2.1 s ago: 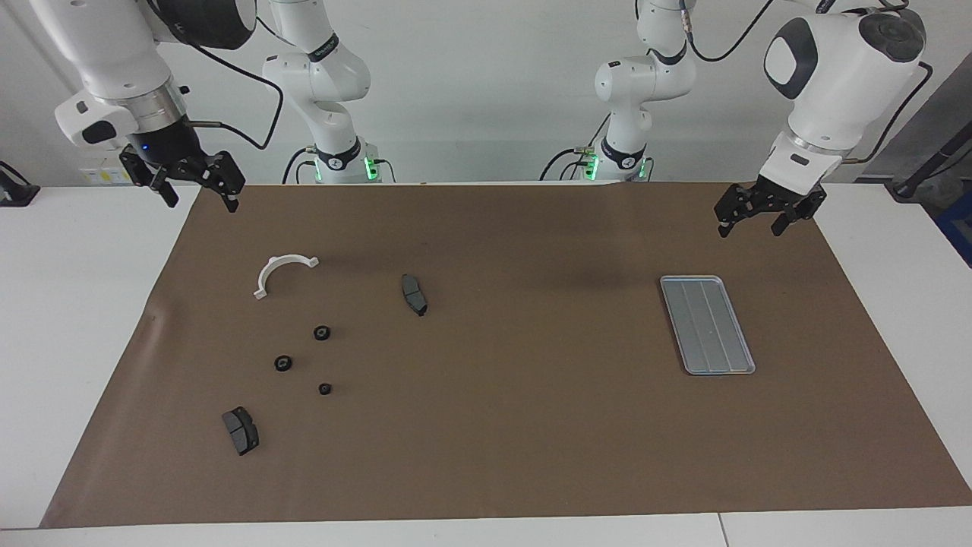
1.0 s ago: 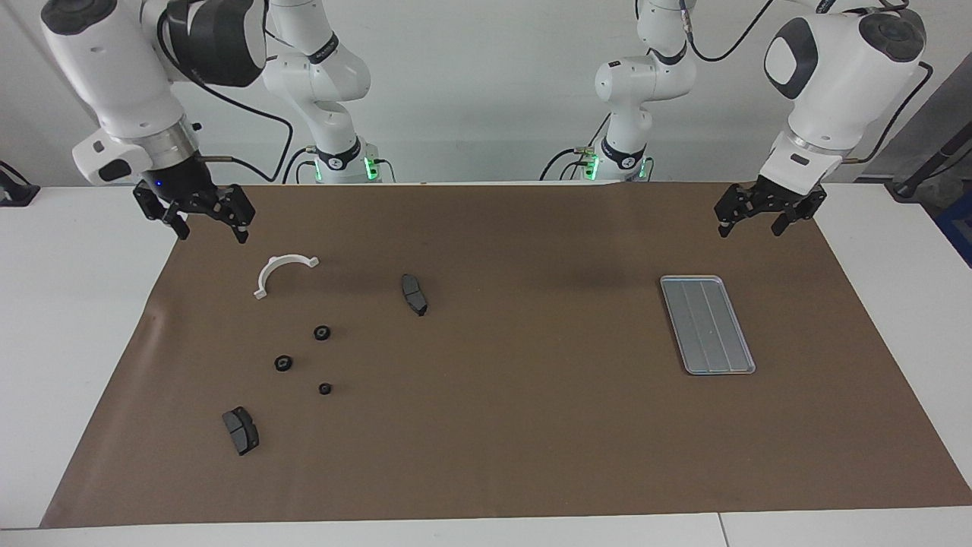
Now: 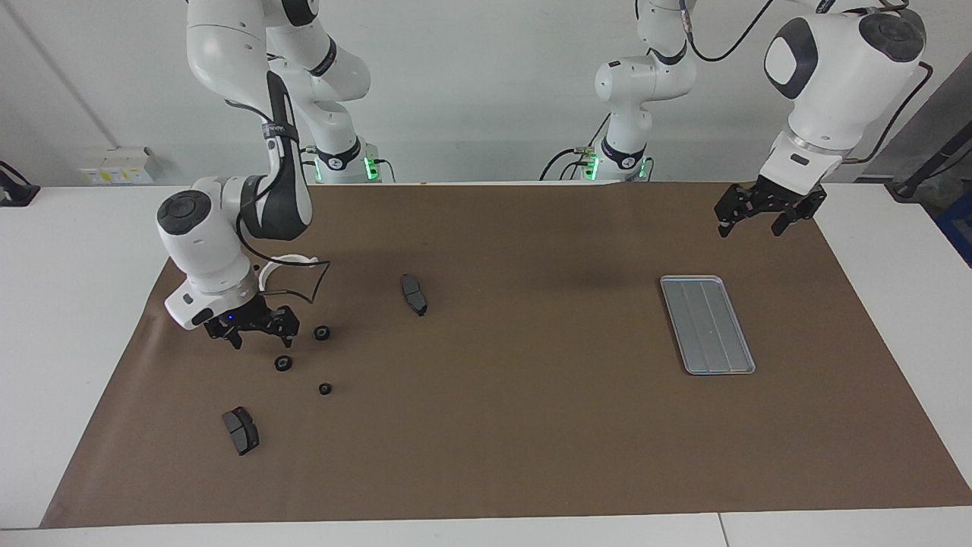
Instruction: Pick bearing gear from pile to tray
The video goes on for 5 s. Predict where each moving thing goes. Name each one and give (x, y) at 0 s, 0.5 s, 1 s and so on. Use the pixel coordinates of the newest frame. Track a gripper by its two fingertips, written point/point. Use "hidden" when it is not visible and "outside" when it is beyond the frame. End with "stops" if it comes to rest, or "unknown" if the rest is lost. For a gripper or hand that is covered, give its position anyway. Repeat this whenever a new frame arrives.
black bearing gear: (282, 363) (282, 363) (282, 363) (282, 363) (282, 363) (282, 363) (282, 363) (316, 340) (405, 327) (507, 321) (516, 325)
robot's right gripper: (242, 349)/(288, 347) (250, 361)/(295, 360) (269, 365)/(301, 363) (269, 366)/(300, 363) (268, 365)/(298, 363) (271, 366)/(294, 364) (272, 363)/(289, 362) (311, 336)/(329, 335) (432, 323)/(449, 324) (503, 321)/(518, 324) (508, 323)/(526, 326)

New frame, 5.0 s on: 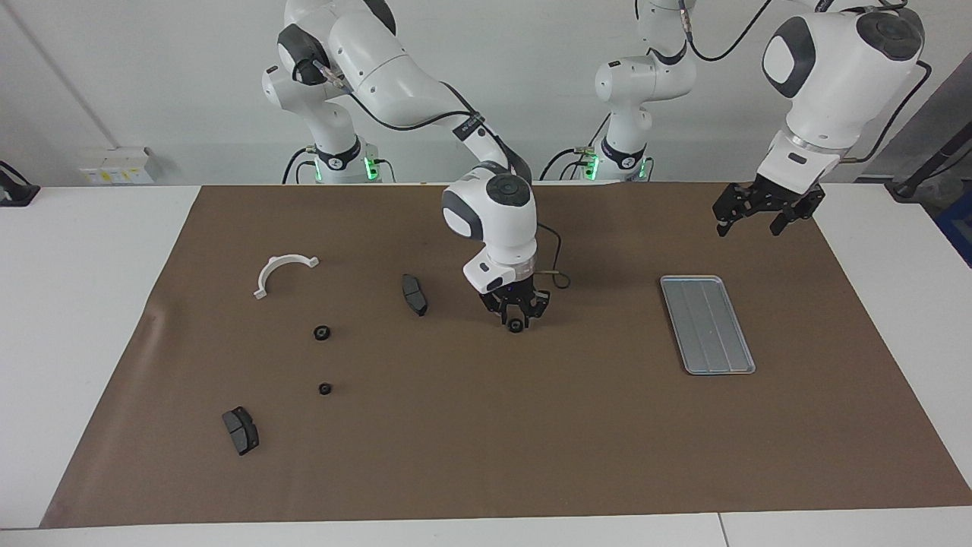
black bearing gear: (322, 333) (322, 333) (322, 333) (322, 333) (322, 333) (322, 333) (323, 333) (323, 332) (322, 329) (326, 322) (358, 313)
robot's left gripper: (727, 230)/(777, 229) (731, 234)/(782, 232) (683, 242)/(730, 236) (592, 273)/(636, 266) (531, 307)/(575, 301) (507, 329)/(549, 322) (499, 328)/(539, 322) (497, 327)/(536, 322) (495, 323)/(530, 319) stops
robot's right gripper: (507, 323)/(526, 326) (468, 320)/(510, 328) (350, 321)/(397, 325) (301, 340)/(346, 330) (299, 333)/(341, 321) (305, 333)/(337, 324) (313, 333)/(333, 327) (316, 332)/(330, 328) (306, 323)/(322, 321) (328, 314)/(344, 313) (358, 309)/(374, 308)

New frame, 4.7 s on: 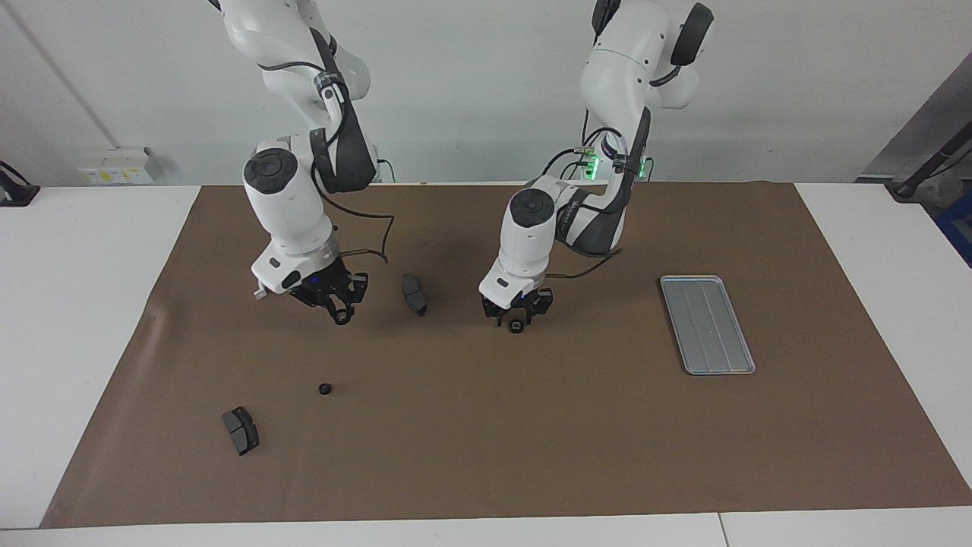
black bearing gear: (516, 325) (516, 325) (515, 325) (513, 325) (518, 327) (597, 329) (685, 328) (704, 327) (709, 329) (704, 330) (699, 334)
black bearing gear: (342, 316) (366, 311) (383, 308) (387, 307) (392, 307) (438, 309) (492, 309) (507, 308) stops
robot's left gripper: (500, 324)/(527, 322) (503, 325)/(525, 323) (504, 327)/(524, 325) (507, 327)/(522, 326) (508, 328)/(523, 327) (578, 340)/(594, 338) (679, 326)/(695, 326) (717, 329)/(733, 329) (706, 327)/(721, 327) (697, 329)/(719, 328) (662, 335)/(696, 332)
robot's right gripper: (334, 313)/(350, 312) (368, 306)/(383, 306) (377, 304)/(393, 304) (381, 303)/(396, 303) (383, 303)/(399, 303) (421, 303)/(436, 304) (488, 308)/(502, 309) (499, 305)/(524, 307) (419, 314)/(462, 319) (310, 347)/(357, 345) (306, 389)/(353, 381)

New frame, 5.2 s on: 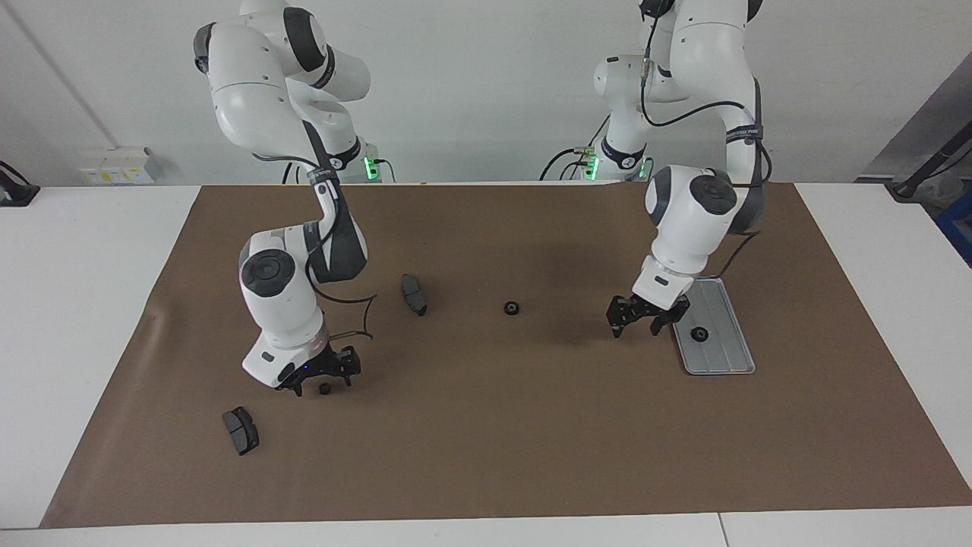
black bearing gear: (512, 308) (512, 308) (512, 308) (512, 308) (512, 308) (512, 308) (512, 308) (512, 308) (512, 308) (530, 314) (581, 323)
small black bearing gear: (325, 389) (325, 389) (325, 389) (321, 377) (316, 365) (322, 355) (325, 351) (337, 349) (379, 338) (405, 331) (424, 329)
robot's left gripper: (620, 334)/(656, 332) (540, 320)/(581, 324) (513, 314)/(551, 320) (501, 308)/(534, 315) (498, 307)/(530, 313) (499, 306)/(529, 312) (499, 305)/(522, 310) (505, 307)/(519, 310) (505, 307)/(519, 310) (529, 315)/(544, 317) (632, 322)/(649, 323)
robot's right gripper: (300, 393)/(346, 384) (312, 389)/(334, 384) (314, 388)/(333, 384) (317, 387)/(328, 385) (309, 362)/(321, 360) (317, 349)/(329, 347) (318, 349)/(330, 347) (322, 348)/(333, 347) (377, 335)/(389, 334) (403, 326)/(414, 326) (459, 319)/(470, 320)

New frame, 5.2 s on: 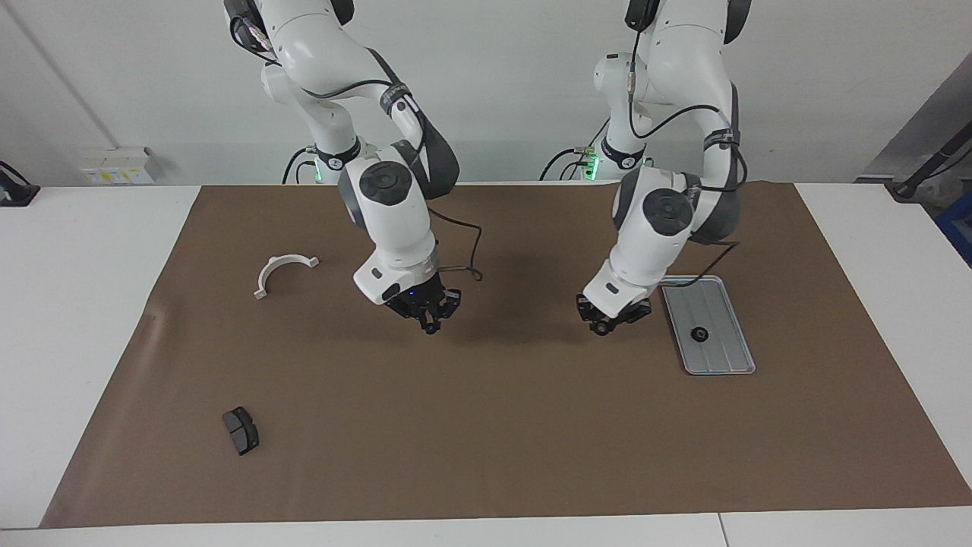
black bearing gear: (601, 327) (680, 313) (712, 301) stops
small black bearing gear: (431, 328) (504, 312) (516, 319) stops
robot's left gripper: (663, 314)/(679, 316) (714, 298)/(729, 302) (707, 297)/(722, 301) (690, 296)/(730, 304) (606, 304)/(648, 306) (536, 310)/(576, 311) (505, 322)/(543, 325) (501, 319)/(534, 322) (497, 316)/(526, 318) (501, 317)/(522, 318) (507, 318)/(517, 319)
robot's right gripper: (490, 313)/(501, 313) (513, 316)/(523, 316) (490, 318)/(529, 321) (386, 330)/(431, 338) (305, 323)/(354, 333) (220, 275)/(274, 286) (161, 219)/(215, 227) (170, 206)/(224, 213) (180, 207)/(235, 213) stops

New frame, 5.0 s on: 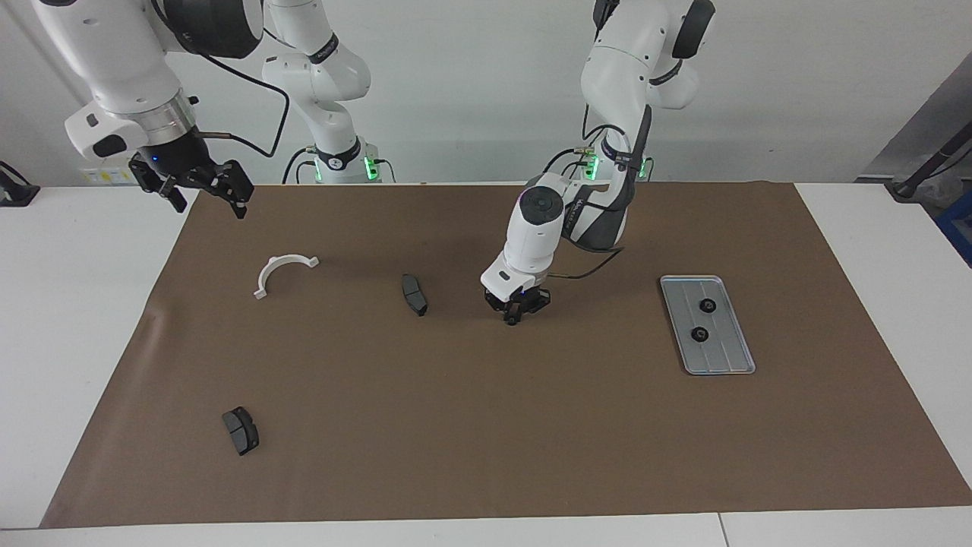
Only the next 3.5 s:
small black bearing gear: (512, 319) (538, 325) (594, 333) (645, 324) (691, 310) stops
robot's left gripper: (507, 318)/(517, 319) (518, 321)/(528, 321) (611, 329)/(622, 329) (676, 313)/(687, 314) (688, 303)/(698, 306) (678, 294)/(713, 304) (705, 248)/(752, 256) (739, 199)/(790, 203)

